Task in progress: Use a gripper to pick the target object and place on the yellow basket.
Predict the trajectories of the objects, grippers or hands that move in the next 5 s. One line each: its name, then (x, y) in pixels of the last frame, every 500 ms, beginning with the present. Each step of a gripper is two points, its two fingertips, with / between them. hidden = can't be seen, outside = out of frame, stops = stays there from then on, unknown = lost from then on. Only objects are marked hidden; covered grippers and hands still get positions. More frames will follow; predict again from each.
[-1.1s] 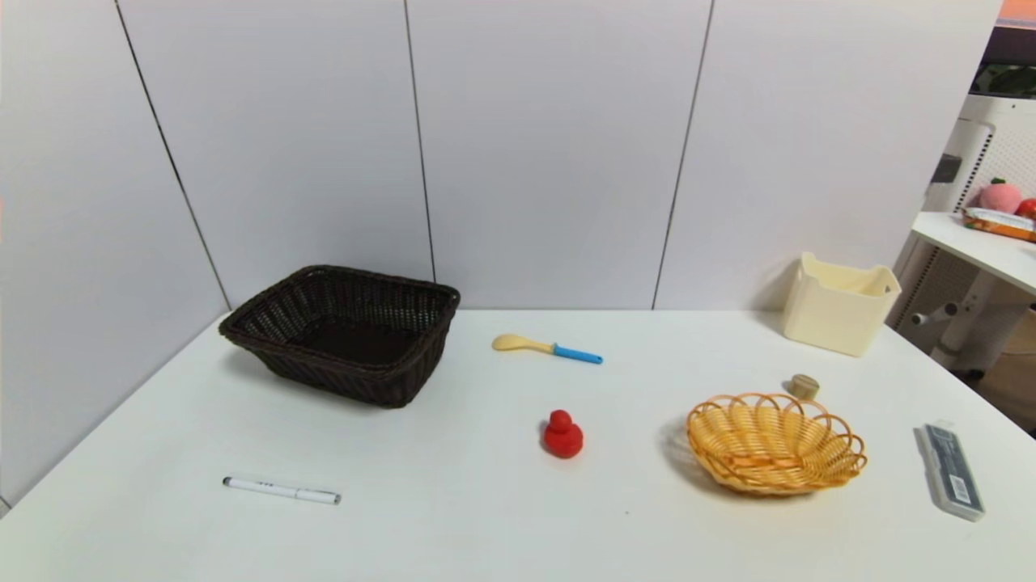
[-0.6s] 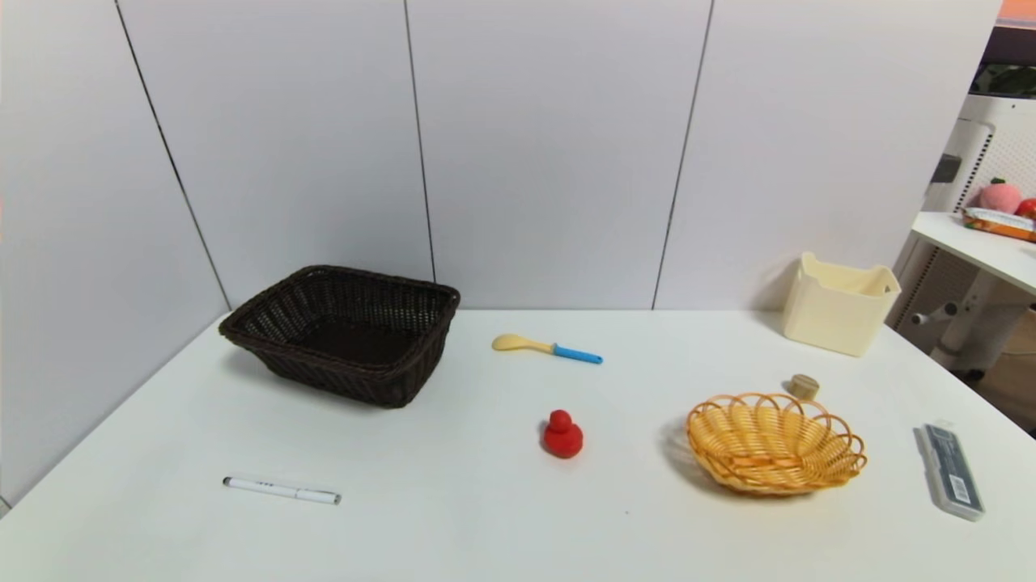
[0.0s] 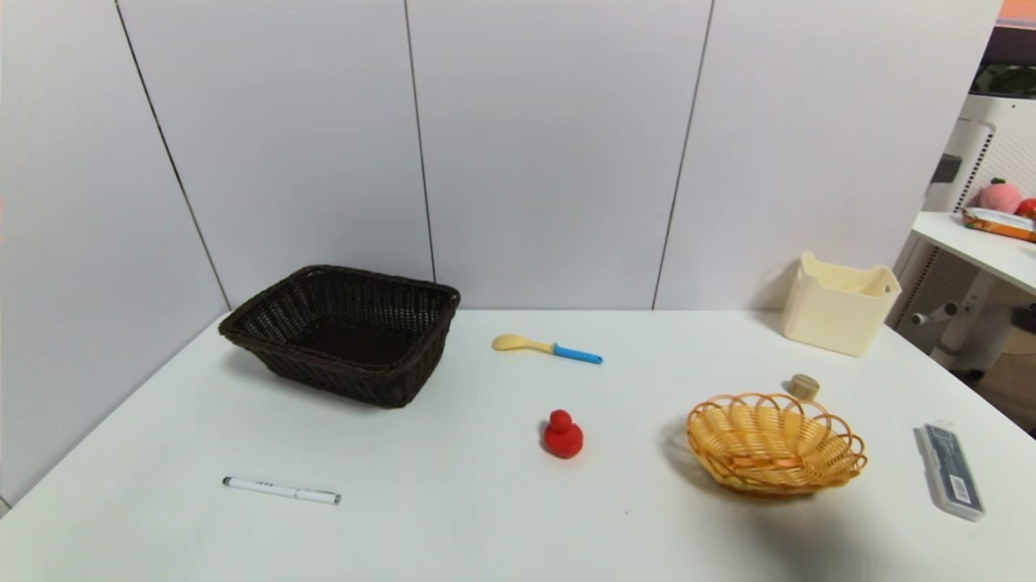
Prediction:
small wooden block: (803, 388) (803, 388) (803, 388) (803, 388) (803, 388) (805, 385) (809, 378) (814, 370) (829, 331) (818, 423) (806, 436)
black robot gripper: outside (850, 271)/(914, 270) (795, 327)/(887, 341) (785, 344)/(874, 362) (775, 362)/(862, 382) (773, 373)/(850, 393) (783, 371)/(842, 386) (794, 369)/(833, 378) (809, 331)/(845, 339) (796, 418)/(831, 430) (785, 433)/(818, 446)

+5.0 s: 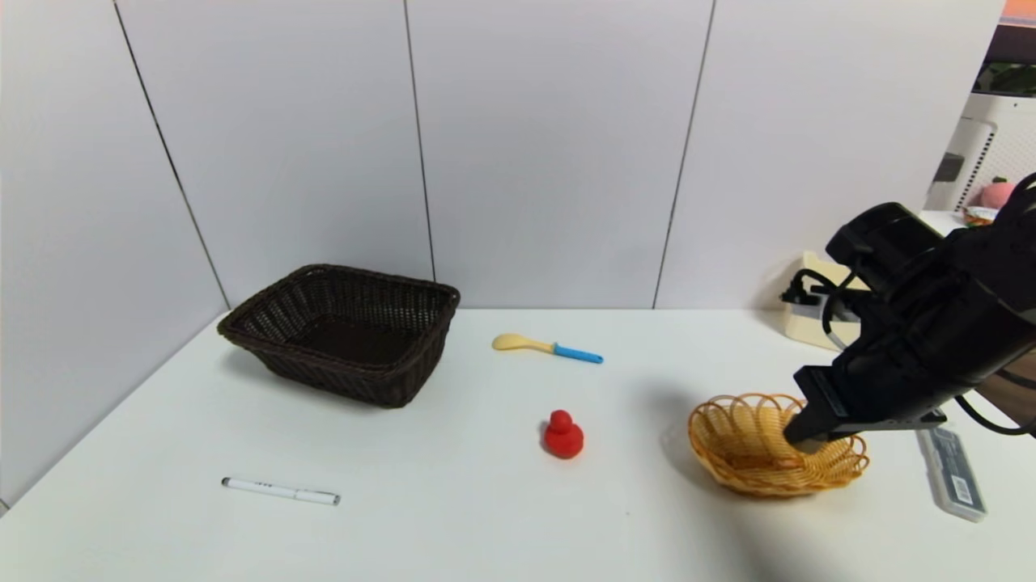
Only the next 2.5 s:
small wooden block: (806, 436) (789, 444) (771, 451) stops

